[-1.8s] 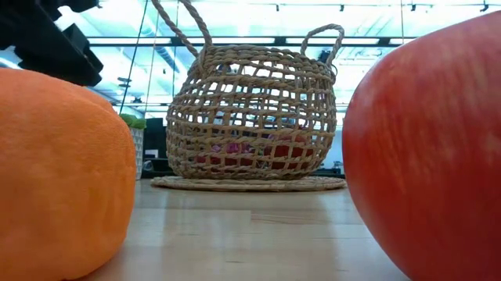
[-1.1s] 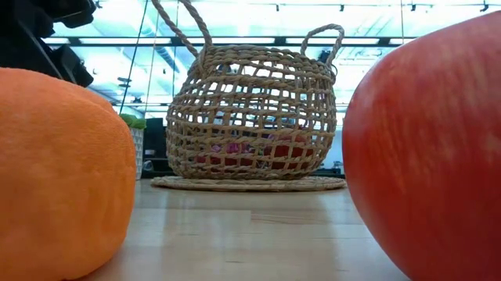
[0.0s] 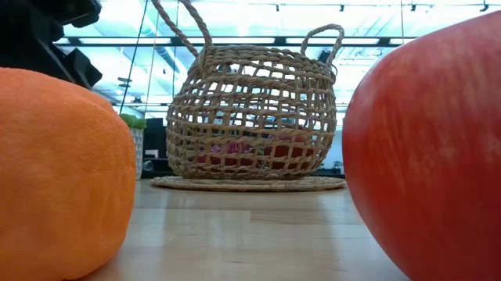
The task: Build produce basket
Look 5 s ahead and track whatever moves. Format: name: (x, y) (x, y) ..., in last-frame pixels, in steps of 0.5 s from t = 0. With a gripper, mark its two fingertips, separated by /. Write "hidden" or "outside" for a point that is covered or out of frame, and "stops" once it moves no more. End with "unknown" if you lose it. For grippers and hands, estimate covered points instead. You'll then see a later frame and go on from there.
small red apple: hidden hidden hidden hidden hidden (172, 29) hidden (252, 0) (252, 15) (251, 30) (213, 147)
robot's left gripper: (96, 125)/(79, 117) (97, 124)/(81, 116) (102, 137)/(87, 129) (96, 142)/(84, 137) (116, 97)/(116, 96) outside outside outside outside outside outside

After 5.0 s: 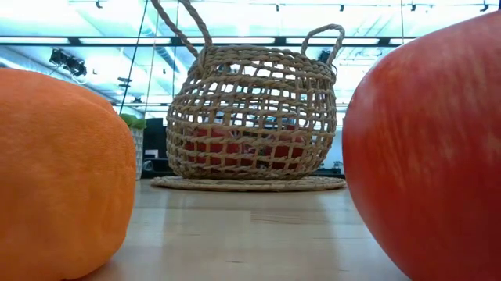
small red apple: (213, 147) (247, 149) stops

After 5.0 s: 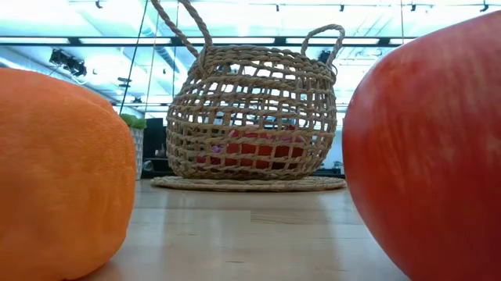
small red apple: (250, 149) (250, 149) (250, 149) (244, 149) (239, 150) stops
robot's left gripper: outside outside (245, 9)/(248, 7) outside outside outside outside (4, 95)/(5, 93) (6, 105)/(9, 103) outside/(1, 108) outside

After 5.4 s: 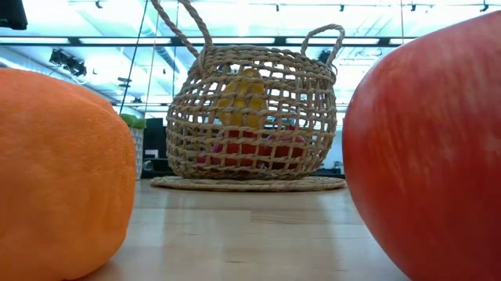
yellow banana bunch: (243, 100) (243, 100) (243, 100) (243, 100) (243, 100) (243, 100) (243, 100) (240, 100) (235, 100) (231, 100) (231, 100)
green pear: hidden hidden (36, 92) hidden hidden (271, 24) (270, 26) (253, 53) (225, 98) (198, 142) (198, 142)
robot's left gripper: outside (9, 108)/(9, 108) (29, 21)/(29, 21) outside outside outside outside (247, 4)/(250, 1) outside outside outside
robot's right gripper: outside outside outside outside outside outside/(496, 55) outside/(493, 54) stops

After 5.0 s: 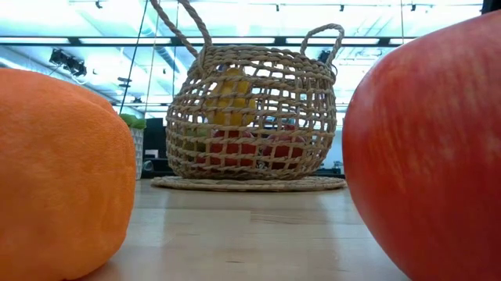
robot's left gripper: outside (23, 14)/(1, 0) outside outside outside outside outside outside outside outside outside
robot's right gripper: outside/(490, 53) outside/(490, 52) outside/(491, 52) outside/(491, 51) outside/(491, 51) outside/(494, 51) outside/(494, 51) outside/(494, 51) outside/(493, 50) outside (230, 86)/(222, 104)

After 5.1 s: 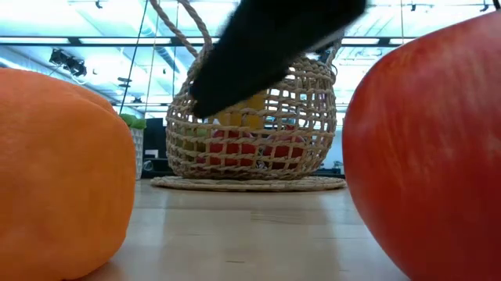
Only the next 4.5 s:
yellow banana bunch: (240, 101) (256, 118) (272, 136) (275, 139) stops
robot's left gripper: outside outside outside outside outside outside (37, 170)/outside (72, 168)/(24, 199) (91, 159)/(59, 186) (127, 129)/(101, 149)
robot's right gripper: (196, 96)/(195, 113) outside/(118, 35) (99, 15)/(123, 46) (100, 32)/(122, 56) (124, 78)/(141, 91) (114, 77)/(133, 94) (90, 168)/(115, 165) (92, 163)/(120, 160) (97, 156)/(128, 154) (115, 182)/(140, 171)

